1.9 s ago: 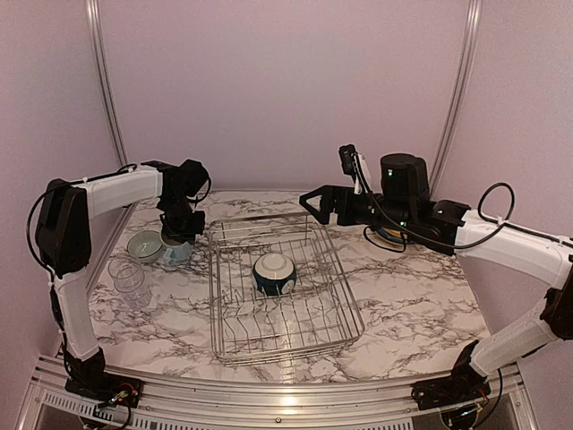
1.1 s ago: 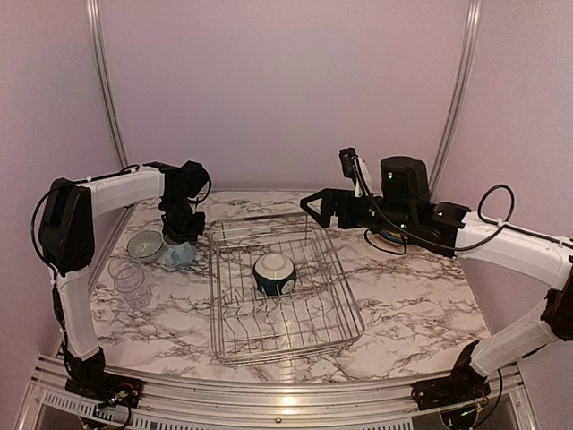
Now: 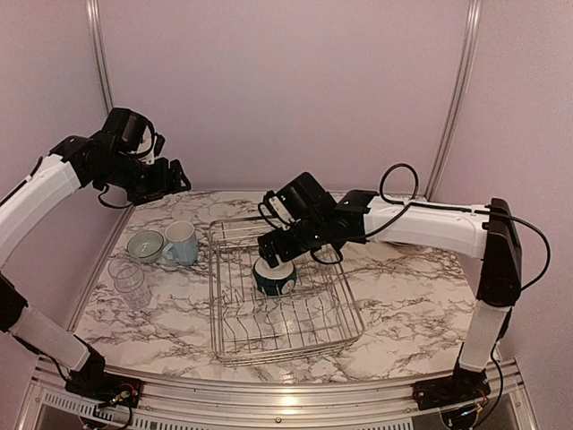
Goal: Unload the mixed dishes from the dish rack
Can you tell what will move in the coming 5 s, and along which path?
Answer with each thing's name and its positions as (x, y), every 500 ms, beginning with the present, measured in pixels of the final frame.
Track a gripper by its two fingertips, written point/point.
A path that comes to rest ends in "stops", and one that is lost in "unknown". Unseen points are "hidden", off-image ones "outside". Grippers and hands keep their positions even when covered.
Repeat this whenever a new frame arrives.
dark teal and white bowl: (274, 274) (274, 274) (272, 273) (270, 273) (269, 272) (256, 270) (244, 268) stops
robot's left gripper: (162, 195)/(189, 187) (176, 233)/(199, 217) (201, 261)/(223, 253) (202, 273)/(221, 268) (204, 276)/(222, 272) (207, 279)/(221, 277) (210, 282)/(222, 281) (207, 277)/(224, 274) (210, 272)/(221, 268) stops
robot's right gripper: (261, 254)/(294, 238) (266, 266)/(295, 254) (267, 267)/(291, 262) (260, 259)/(283, 256) (250, 242)/(281, 242) (250, 267)/(279, 266) (239, 256)/(265, 258) (250, 239)/(279, 244) (259, 240)/(287, 254) (245, 248)/(269, 266) (240, 257)/(263, 277)

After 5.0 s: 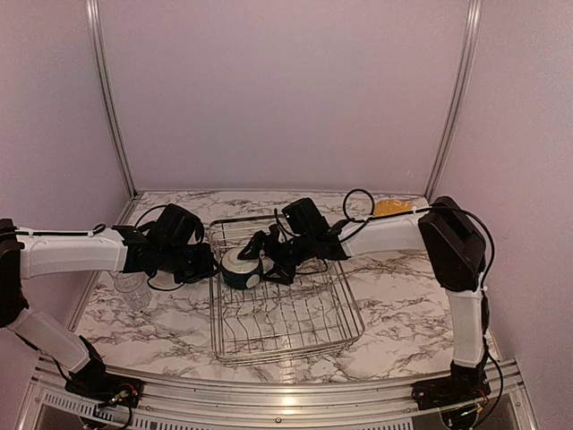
dark teal and white bowl: (242, 268) (241, 267) (240, 262) (241, 256) (240, 254) (238, 250) (235, 245) (233, 247) (232, 246) (234, 235) (258, 210)
robot's left gripper: (213, 271)/(220, 269) (214, 272)/(221, 269) (215, 272)/(222, 270) (217, 273)/(224, 270) (217, 274)/(224, 271) (217, 274)/(224, 271) (217, 274)/(224, 271) (217, 273)/(224, 271) (216, 272)/(224, 269) (209, 261)/(222, 256) (187, 220)/(204, 210)
robot's right gripper: (239, 257)/(263, 278) (239, 254)/(261, 278) (241, 249)/(259, 275) (246, 244)/(261, 269) (246, 237)/(258, 261) (246, 235)/(252, 254) (242, 228)/(244, 240) (238, 229)/(238, 230) (235, 229)/(235, 229) (236, 218)/(236, 219) (248, 200)/(248, 200)

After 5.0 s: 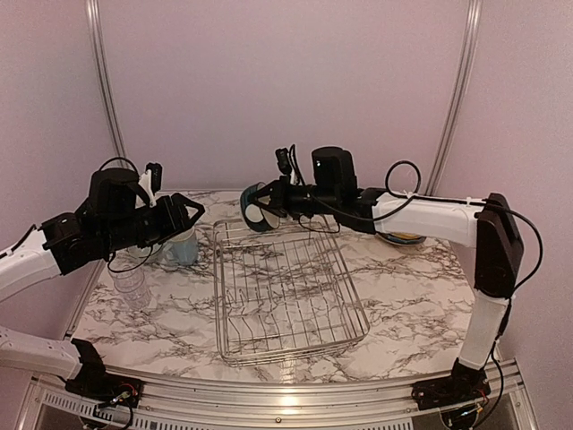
dark teal and white bowl: (260, 208) (245, 236) (251, 238) (252, 235) (247, 234) (247, 227) (205, 217) (134, 207) (136, 224) (143, 235) (143, 238)
robot's left gripper: (185, 219)/(203, 209) (182, 203)/(203, 188) (211, 210)/(235, 204) (228, 226)/(246, 229) (238, 234)/(245, 236) (232, 231)/(236, 233) (194, 204)/(196, 204) (112, 216)/(114, 215) (119, 235)/(121, 234) (125, 242)/(127, 241) (119, 241)/(132, 235)
robot's right gripper: (249, 199)/(250, 200) (241, 247)/(241, 247) (254, 271)/(254, 270) (258, 269)/(258, 268) (257, 275)/(257, 274) (254, 276)/(254, 261) (257, 268)/(267, 221) (277, 228)/(309, 184) (285, 219)/(322, 182) (311, 193)/(352, 165) (319, 184)/(361, 162)

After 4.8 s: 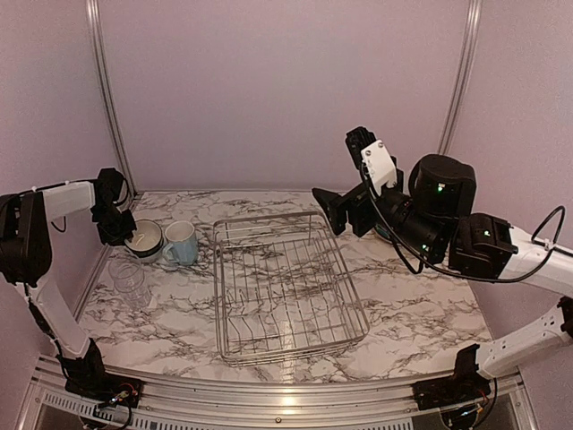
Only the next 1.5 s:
robot's left gripper: (124, 243)/(130, 240) (99, 207)/(125, 193) (52, 122)/(78, 100) (26, 107)/(49, 88)
robot's right gripper: (315, 190)/(356, 164) (354, 163)/(395, 160) (429, 144)/(466, 158) (494, 112)/(526, 132)

